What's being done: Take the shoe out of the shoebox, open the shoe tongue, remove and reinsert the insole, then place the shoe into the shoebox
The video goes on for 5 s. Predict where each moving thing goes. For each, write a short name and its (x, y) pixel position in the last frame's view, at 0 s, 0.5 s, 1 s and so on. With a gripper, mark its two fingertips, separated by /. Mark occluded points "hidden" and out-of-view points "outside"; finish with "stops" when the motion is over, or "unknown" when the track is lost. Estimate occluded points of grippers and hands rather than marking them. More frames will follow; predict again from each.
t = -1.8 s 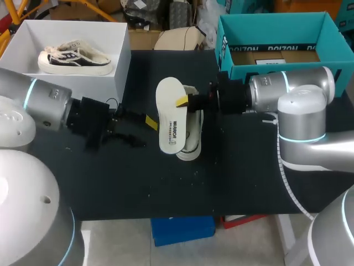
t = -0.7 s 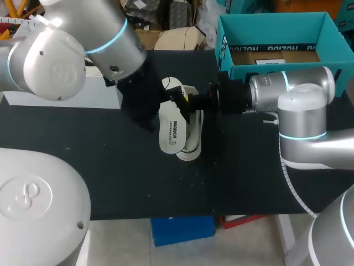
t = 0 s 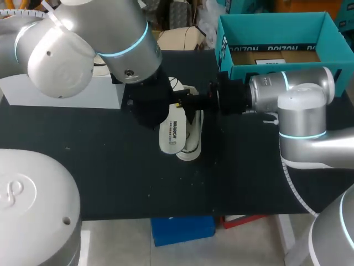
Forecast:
robot's left gripper: (191, 122)/(159, 127) (189, 118)/(157, 121) (191, 106)/(159, 107) (187, 90)/(157, 92) (182, 73)/(153, 74) (188, 74)/(159, 76) (191, 99)/(160, 103) (193, 121)/(161, 127) (181, 123)/(154, 131) (170, 121)/(154, 133) (158, 121)/(155, 139)

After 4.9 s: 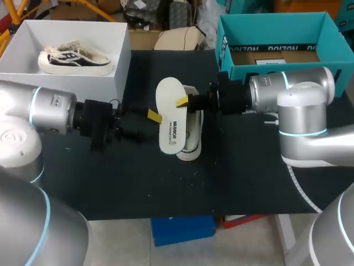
white insole with blue underside: (171, 115) (171, 115) (171, 115) (171, 115) (171, 115) (172, 115) (171, 117) (168, 127) (164, 147) (162, 160) (163, 162)
robot's left gripper: (161, 121)/(156, 138) (151, 124)/(152, 143) (151, 124)/(152, 142) (153, 117)/(155, 137) (168, 113)/(168, 124) (173, 115)/(173, 120) (174, 117)/(174, 119) (170, 127)/(170, 129) (164, 147)/(163, 148) (165, 160)/(164, 162) (163, 164)/(162, 165)
robot's right gripper: (175, 105)/(175, 106) (175, 105)/(175, 106) (175, 105)/(175, 106) (175, 105)/(175, 106) (175, 105)/(175, 106) (175, 105)/(175, 106) (175, 105)/(176, 107) (188, 99)/(195, 112) (209, 103)/(225, 111) (226, 108)/(243, 115) (237, 119)/(256, 123)

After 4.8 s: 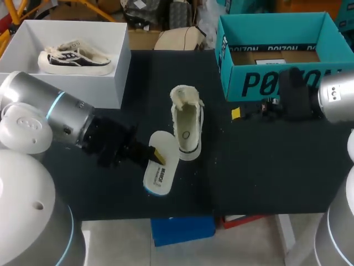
white insole with blue underside: (161, 163) (165, 161) (168, 158) (172, 154) (176, 148) (180, 141) (184, 135) (186, 134) (186, 134) (189, 133) (189, 129)
robot's left gripper: (164, 163)/(163, 165) (165, 164)/(163, 166) (164, 163)/(163, 165) (175, 153)/(173, 154) (180, 147)/(179, 148) (182, 141)/(181, 142) (187, 136)/(185, 137) (187, 132)/(186, 134) (196, 129)/(181, 141) (186, 143)/(184, 145) (188, 138)/(186, 139)
robot's right gripper: (232, 115)/(250, 118) (244, 126)/(265, 130) (248, 128)/(269, 131) stops

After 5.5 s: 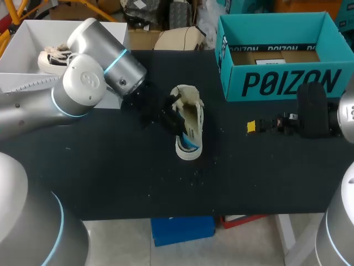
robot's left gripper: (188, 134)/(187, 135) (188, 131)/(186, 132) (187, 130)/(186, 131) (193, 128)/(180, 137) (181, 135)/(177, 137) (181, 139)/(181, 139) (184, 144)/(184, 144) (190, 147)/(190, 147) (195, 129)/(195, 129) (175, 86)/(175, 86) (177, 79)/(177, 79)

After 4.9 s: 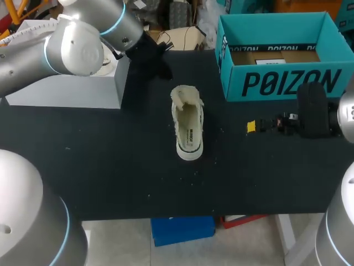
robot's left gripper: (173, 78)/(173, 78) (191, 94)/(191, 94) (187, 106)/(187, 106) (196, 97)/(196, 97) (195, 107)/(195, 107) (195, 93)/(195, 93) (167, 90)/(167, 90) (172, 98)/(172, 98) (181, 110)/(181, 110) (180, 101)/(180, 101) (187, 110)/(187, 110)

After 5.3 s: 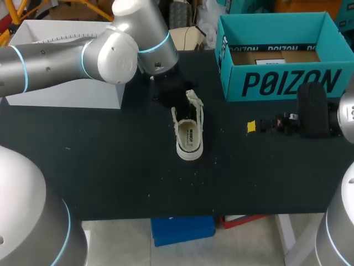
robot's left gripper: (189, 116)/(189, 116) (182, 101)/(182, 101) (173, 95)/(158, 105) (170, 94)/(146, 110) (170, 95)/(146, 111) (168, 91)/(147, 111) (146, 90)/(133, 112) (124, 100)/(115, 124) stops
robot's right gripper: (249, 128)/(269, 131) (249, 128)/(269, 131) (249, 128)/(269, 131) (249, 128)/(269, 131) (249, 128)/(269, 131) (249, 128)/(269, 131) (249, 128)/(269, 131) (249, 128)/(269, 131) (249, 128)/(269, 131) (249, 128)/(269, 131) (234, 118)/(257, 124)

